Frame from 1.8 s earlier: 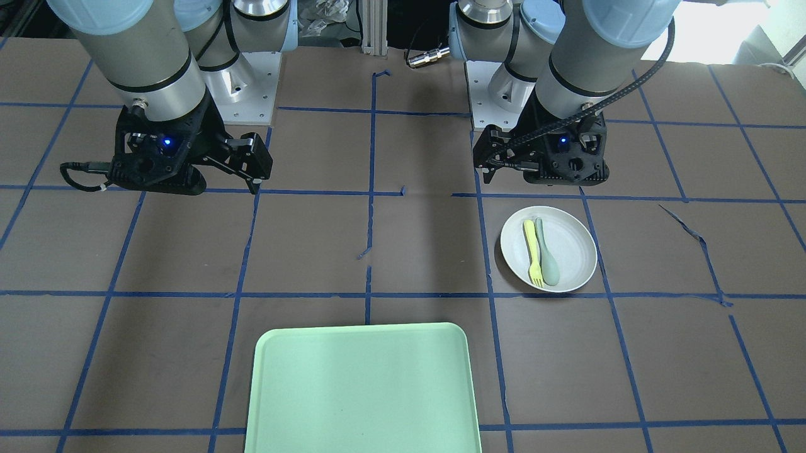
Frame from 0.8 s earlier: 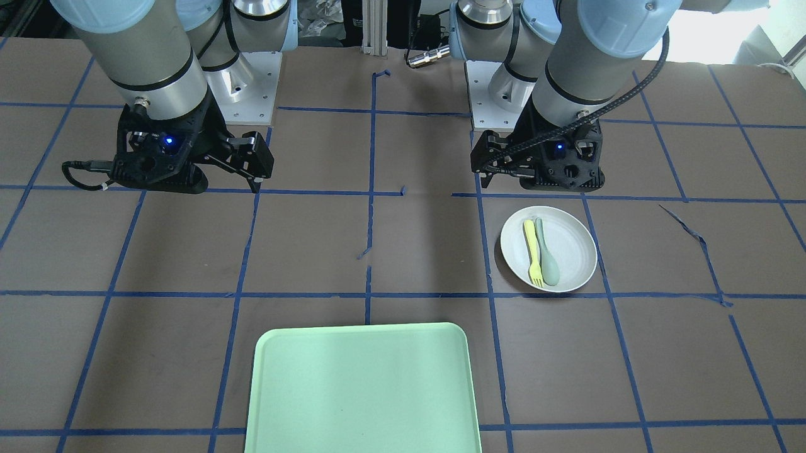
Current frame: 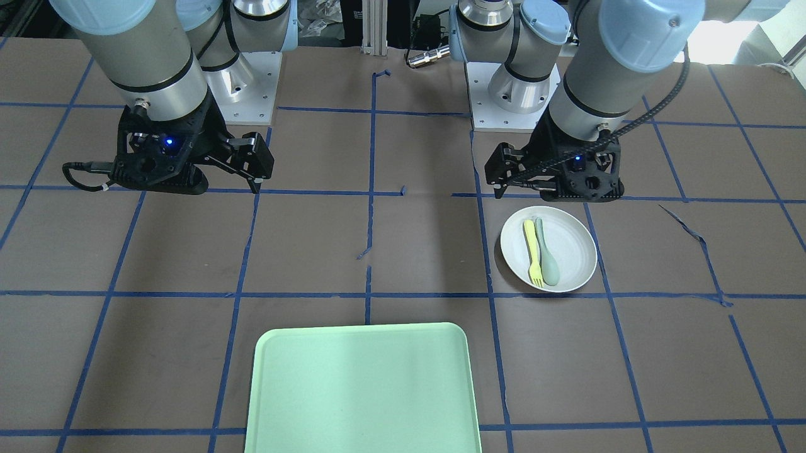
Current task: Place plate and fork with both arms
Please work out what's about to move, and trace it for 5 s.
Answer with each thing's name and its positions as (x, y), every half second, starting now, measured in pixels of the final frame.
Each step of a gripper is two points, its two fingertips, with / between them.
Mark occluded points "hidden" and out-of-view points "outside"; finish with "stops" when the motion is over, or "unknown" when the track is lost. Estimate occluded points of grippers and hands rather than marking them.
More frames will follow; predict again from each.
white round plate: (549, 249) (549, 249) (549, 249) (549, 249) (549, 249) (554, 255) (562, 265) (558, 289) (486, 348) (416, 378) (363, 400)
yellow plastic fork: (533, 253) (533, 253) (533, 253) (533, 253) (533, 253) (537, 259) (545, 270) (540, 296) (469, 353) (399, 383) (347, 405)
pale green spoon: (547, 253) (547, 253) (547, 253) (547, 253) (547, 253) (551, 258) (559, 267) (555, 288) (486, 340) (417, 371) (366, 394)
robot's left gripper: (558, 195)/(502, 196) (638, 225)/(588, 227) (638, 241)/(603, 239) (612, 246)/(584, 243) (597, 248)/(574, 245) (589, 250)/(583, 249) (604, 257)/(602, 257) (602, 282)/(600, 282) (522, 351)/(521, 351) (438, 392)/(436, 392) (418, 388)/(416, 388)

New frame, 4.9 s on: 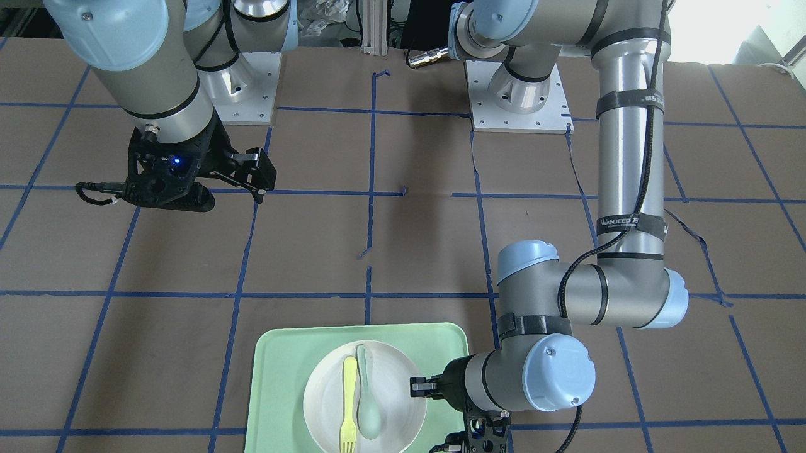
yellow plastic fork: (349, 405) (343, 405) (340, 405) (340, 405) (340, 405) (340, 405) (340, 405) (338, 406) (331, 409) (318, 413) (293, 406)
robot's left gripper: (421, 390)/(419, 390) (412, 390)/(406, 390) (460, 380)/(416, 380) (551, 327)/(498, 328) (575, 303)/(521, 304) stops
robot's right gripper: (258, 197)/(197, 192) (258, 201)/(196, 195) (269, 267)/(207, 262) (316, 360)/(265, 358) (331, 395)/(310, 394) (344, 395)/(325, 395) (349, 394)/(329, 393) (347, 392)/(329, 392) (342, 392)/(333, 391) (335, 393)/(325, 392) (300, 389)/(289, 389)

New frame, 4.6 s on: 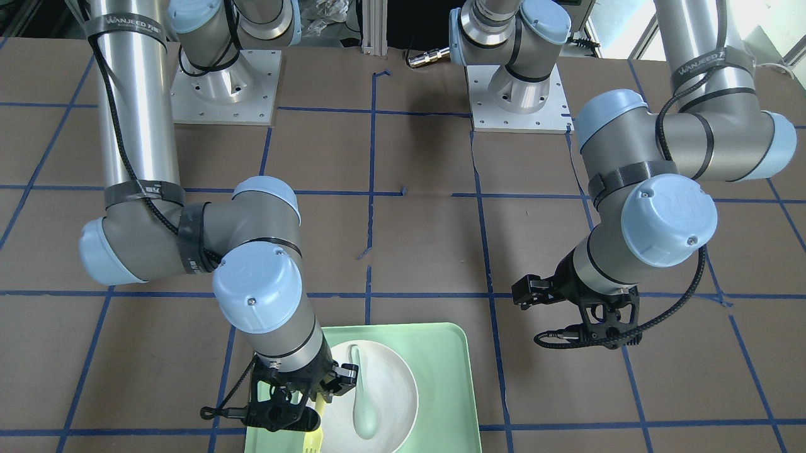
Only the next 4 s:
yellow plastic fork: (316, 414) (289, 405) (286, 399) stops
robot's left gripper: (577, 302)/(524, 304) (577, 304)/(523, 305) (575, 302)/(522, 303) (579, 299)/(525, 300) (579, 259)/(523, 263) (550, 217)/(493, 222) (552, 207)/(494, 210) (578, 206)/(522, 212) (576, 202)/(521, 208)
robot's right gripper: (329, 394)/(319, 393) (296, 387)/(286, 387) (292, 382)/(281, 383) (296, 371)/(250, 372) (271, 295)/(210, 294) (265, 224)/(203, 222) (262, 190)/(199, 188) (260, 175)/(196, 172) (261, 173)/(197, 170)

